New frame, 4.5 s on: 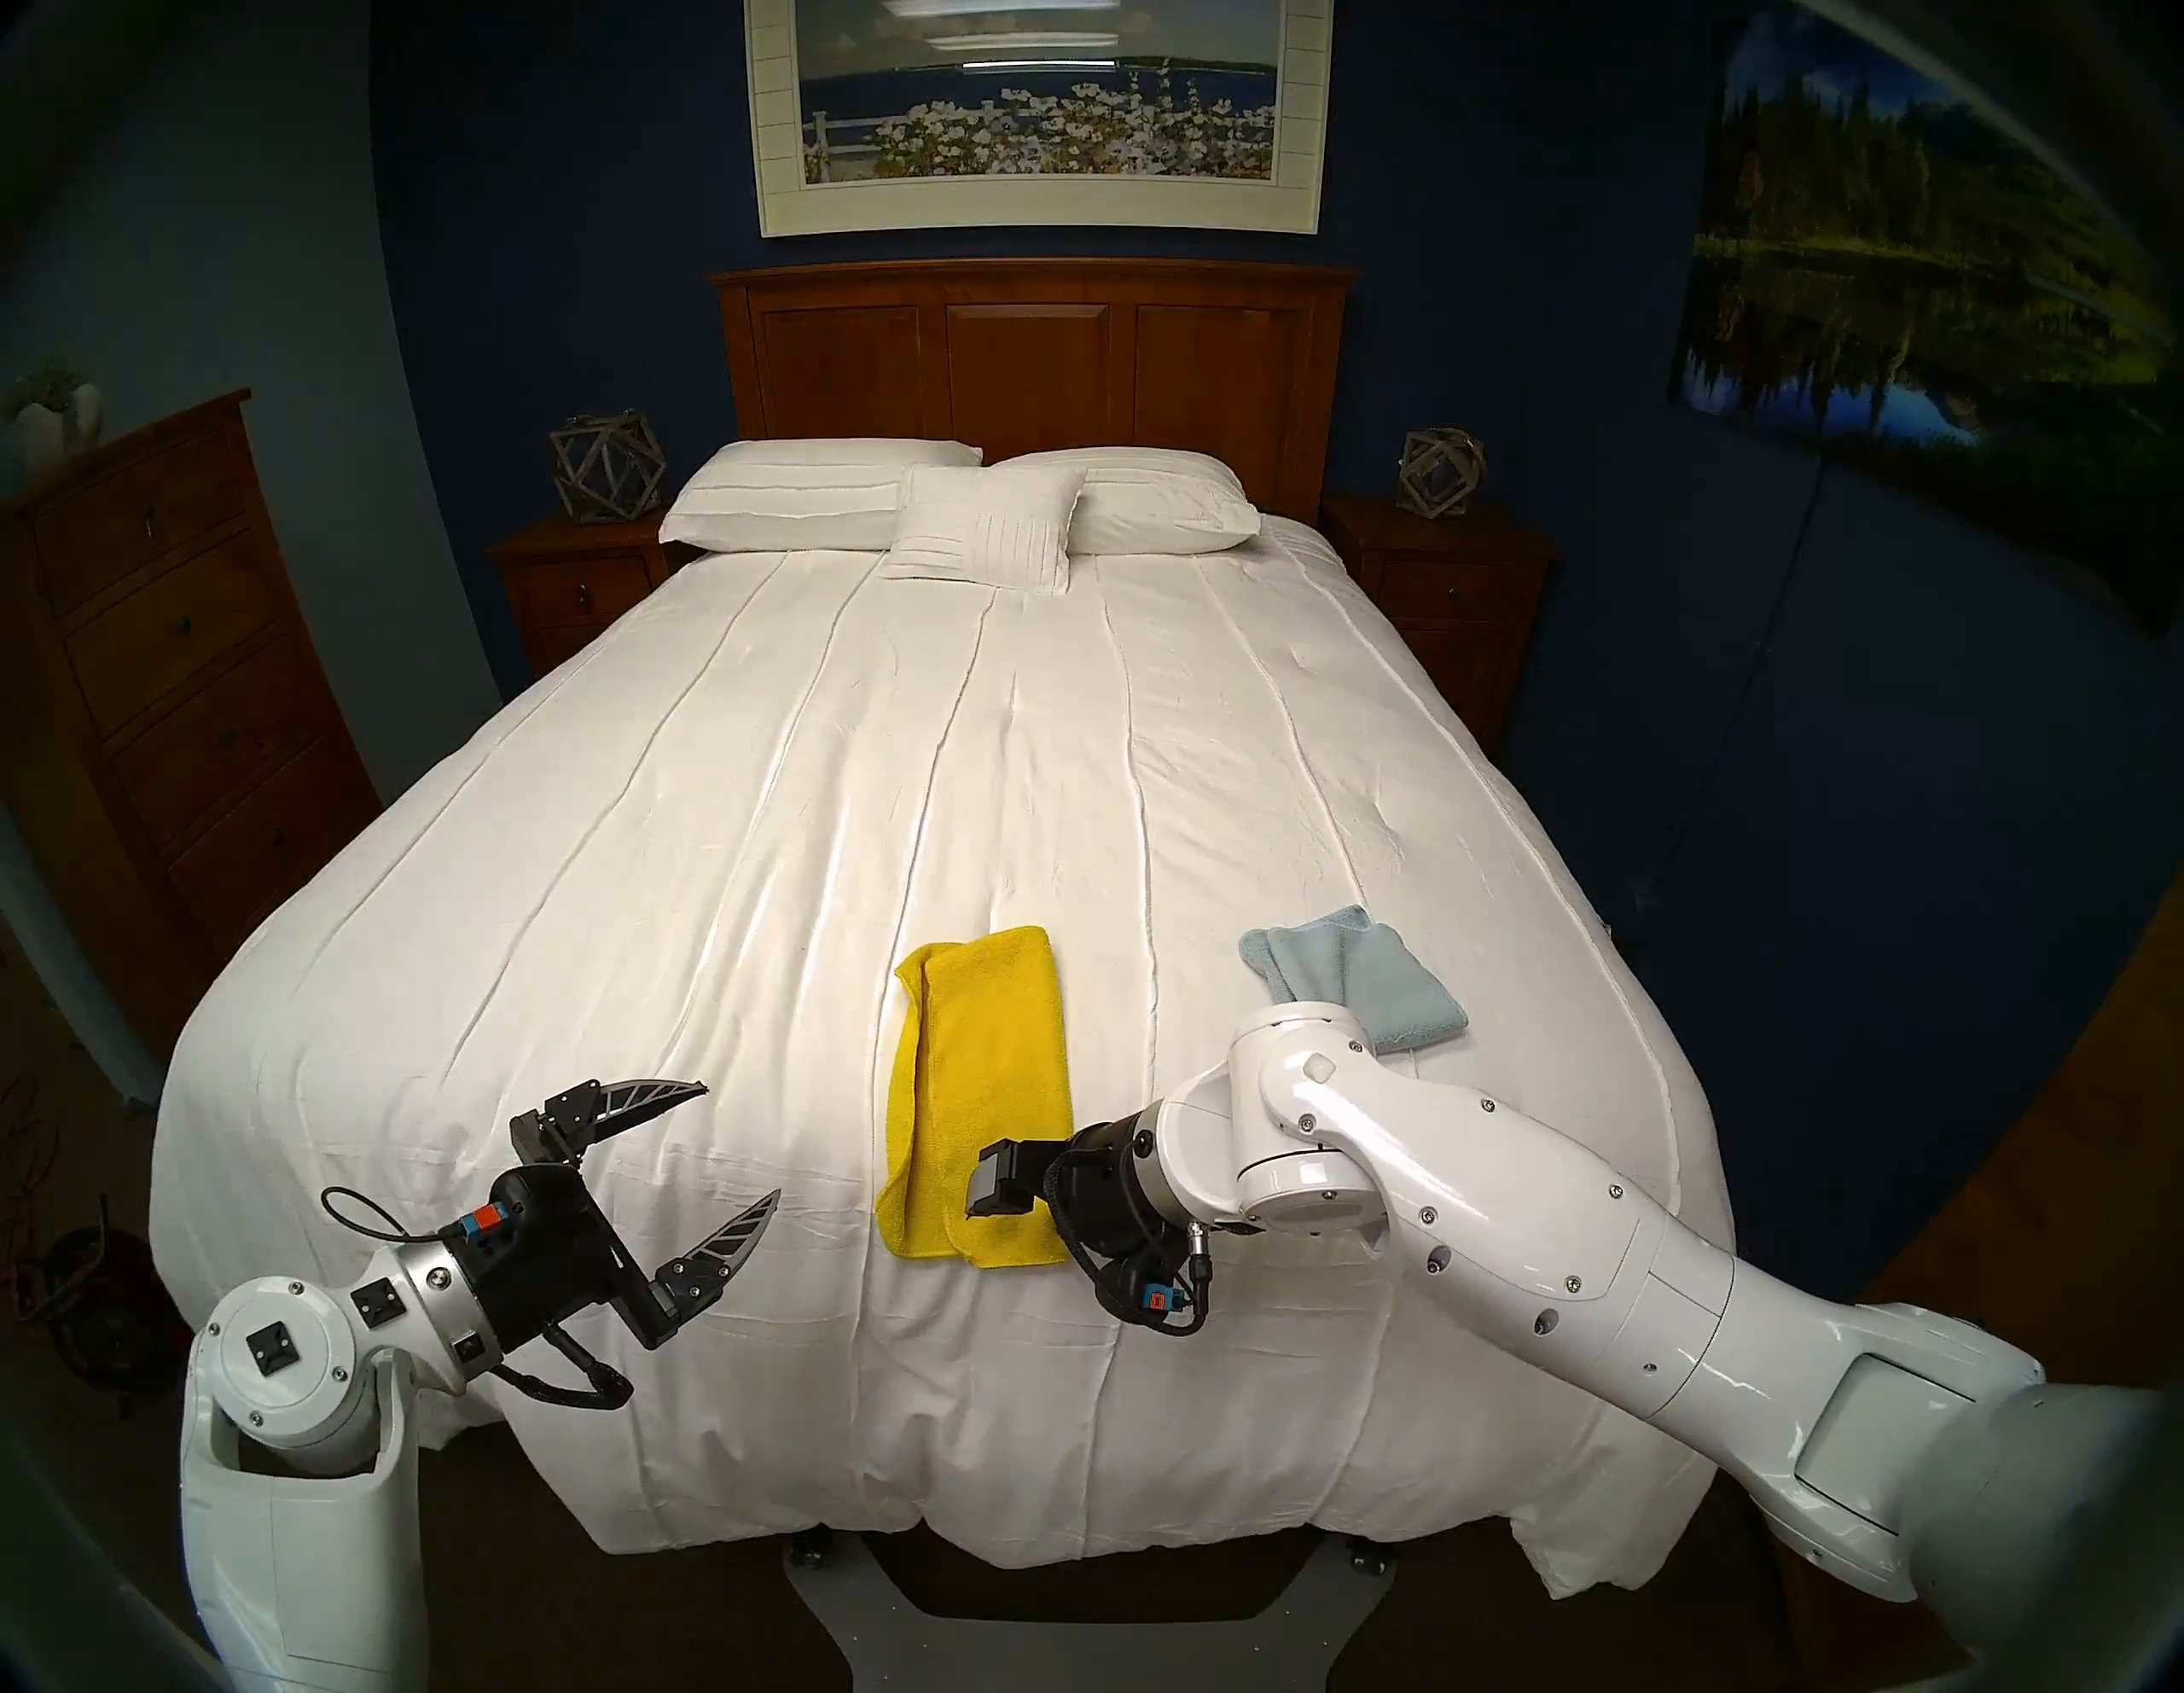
yellow hand towel: (979, 1102) (978, 1101) (977, 1100) (975, 1101) (973, 1105) (967, 1073) (963, 1029) (965, 1005) stops
robot's right gripper: (968, 1214)/(1060, 1234) (1003, 1238)/(1097, 1251) (985, 1215)/(1076, 1232) (991, 1216)/(1028, 1223) (1028, 1223)/(1031, 1224) (991, 1096)/(994, 1098) (988, 967)/(990, 970) (1002, 921)/(1003, 923) (1000, 928)/(1008, 939) (951, 847)/(997, 919) (937, 865)/(992, 932)

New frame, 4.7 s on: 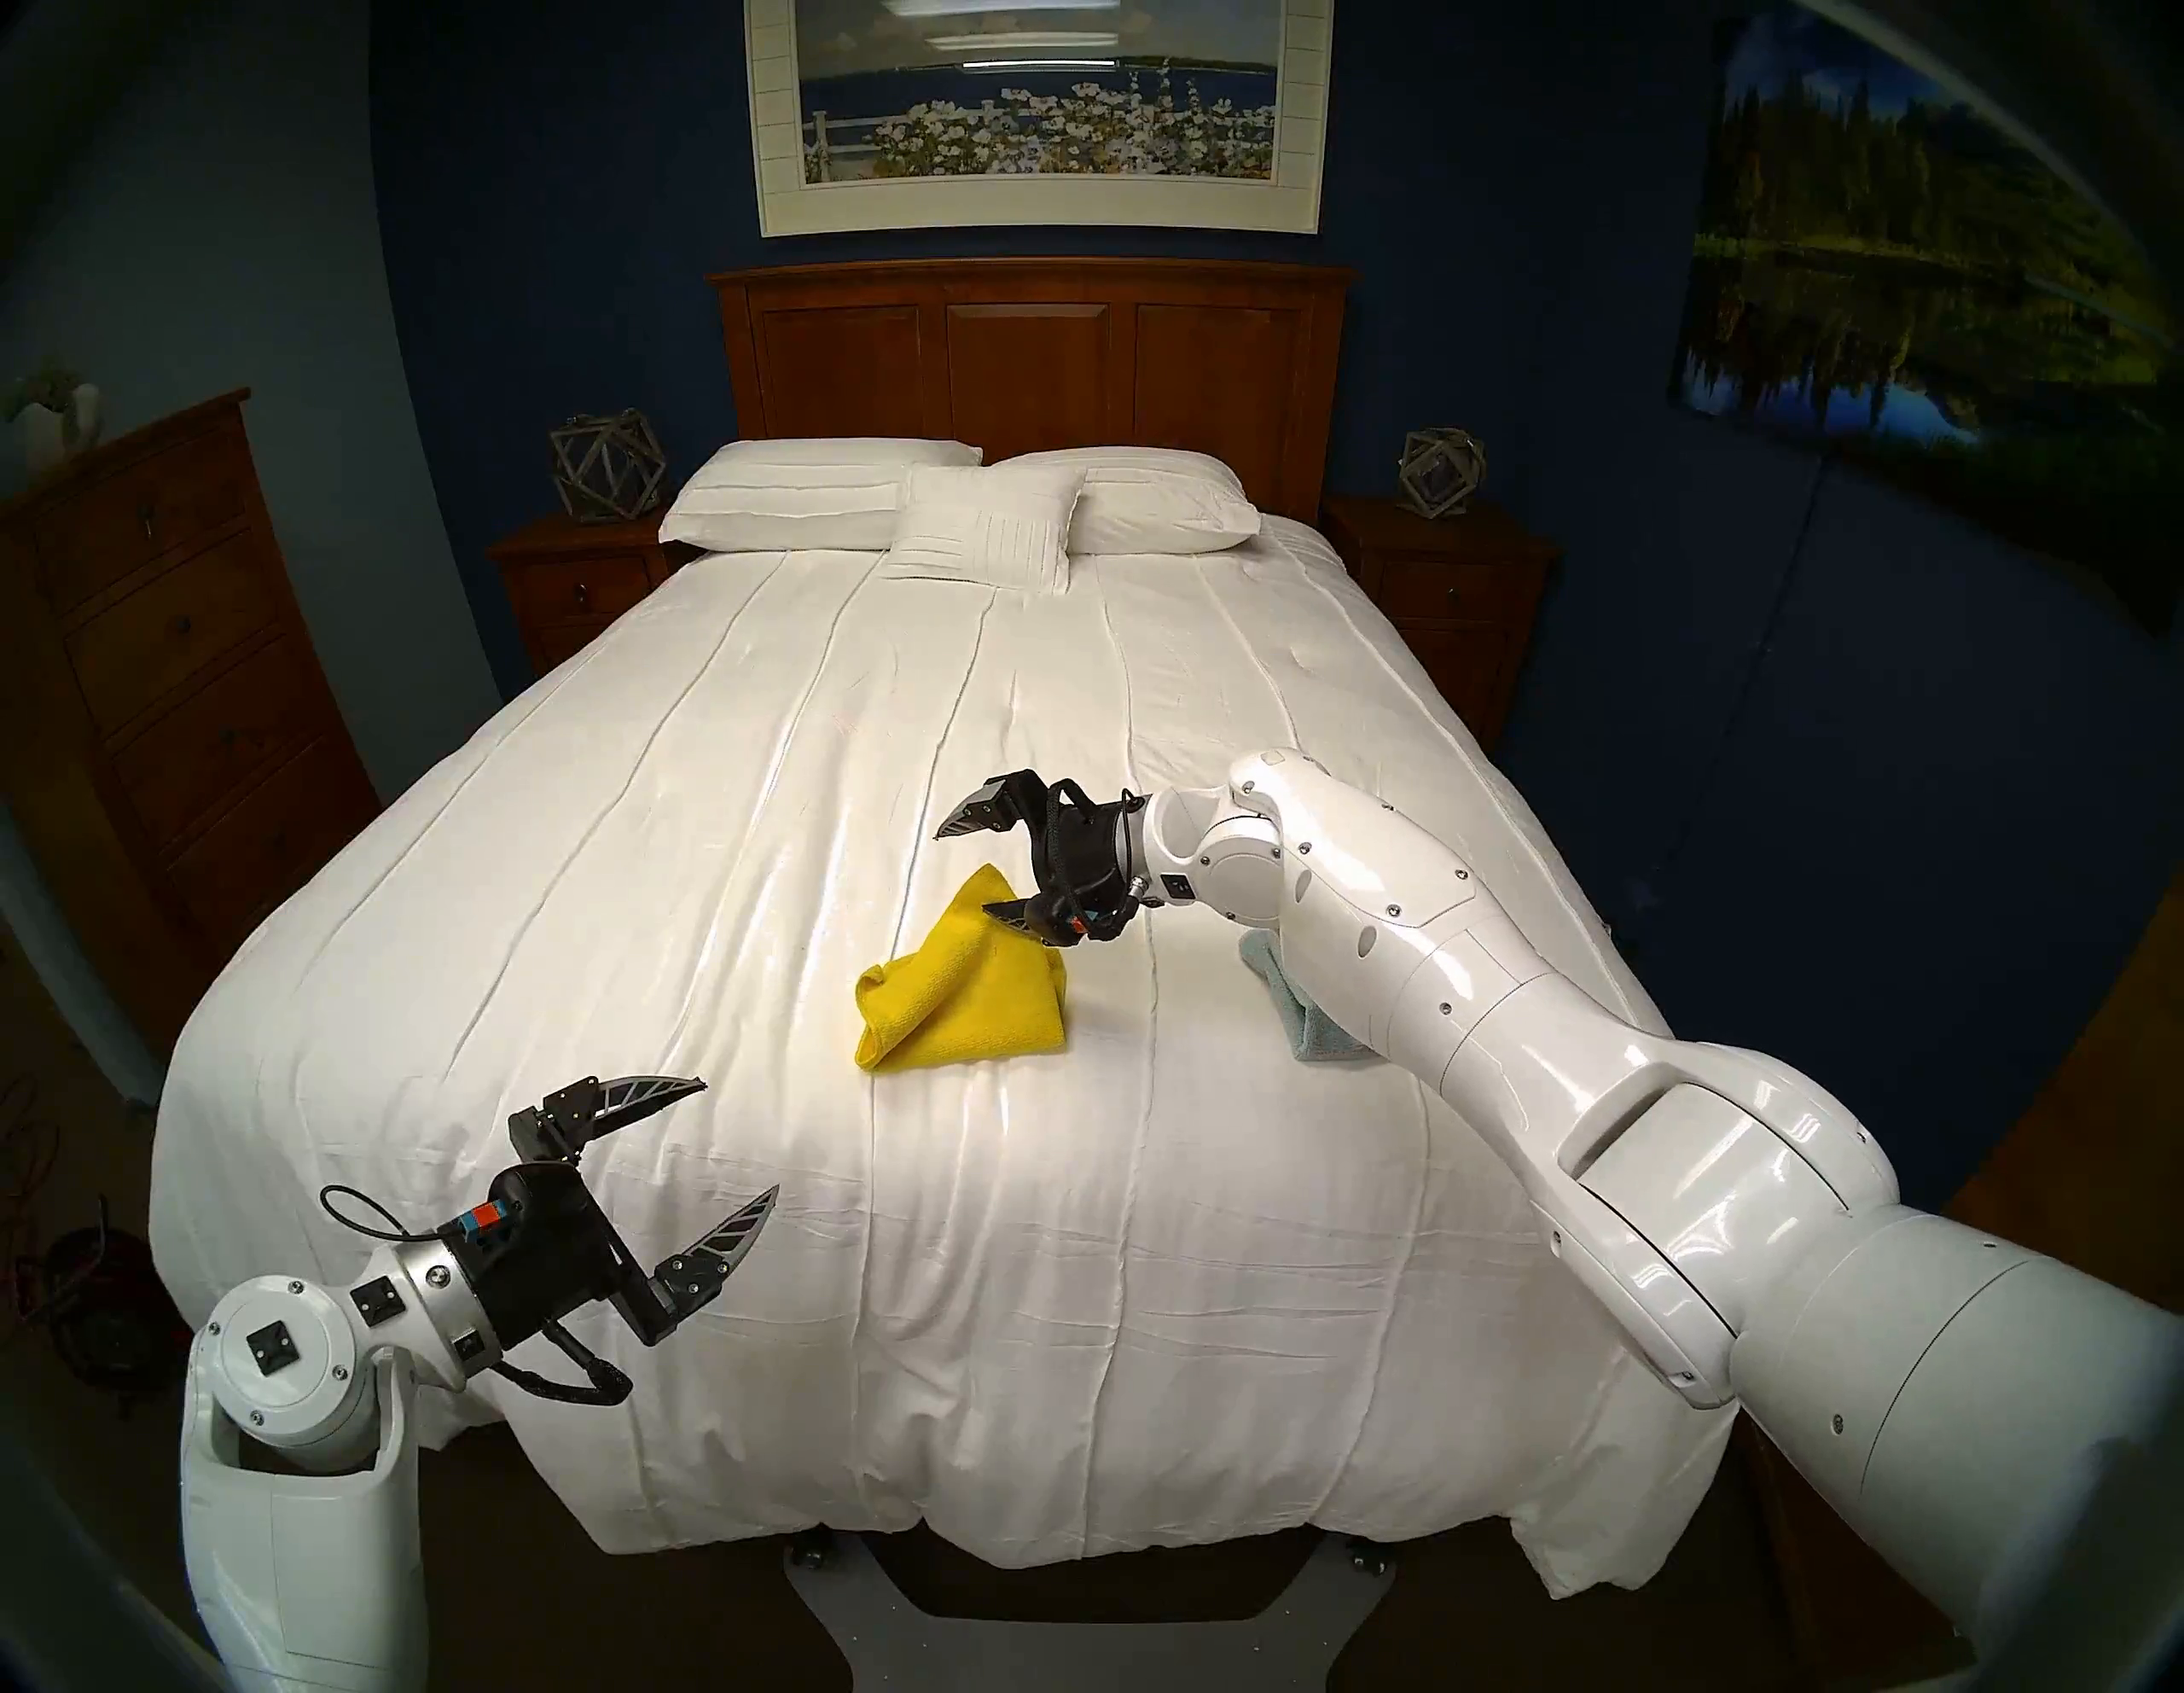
yellow hand towel: (962, 983) (967, 994) (969, 1000) (969, 1000) (969, 1000) (968, 1001) (968, 995) (1008, 951) (1099, 911) (1198, 898) (1266, 946)
robot's right gripper: (934, 837)/(981, 909) (958, 878)/(1011, 945) (1029, 946)/(1098, 998) (1035, 970)/(1109, 1017) (998, 987)/(1072, 1035) (980, 989)/(1047, 1024) (1010, 1008)/(1013, 1010) (1046, 916)/(1049, 918) (1139, 862)/(1142, 864) (1232, 850)/(1235, 852) (1308, 912)/(1311, 914)

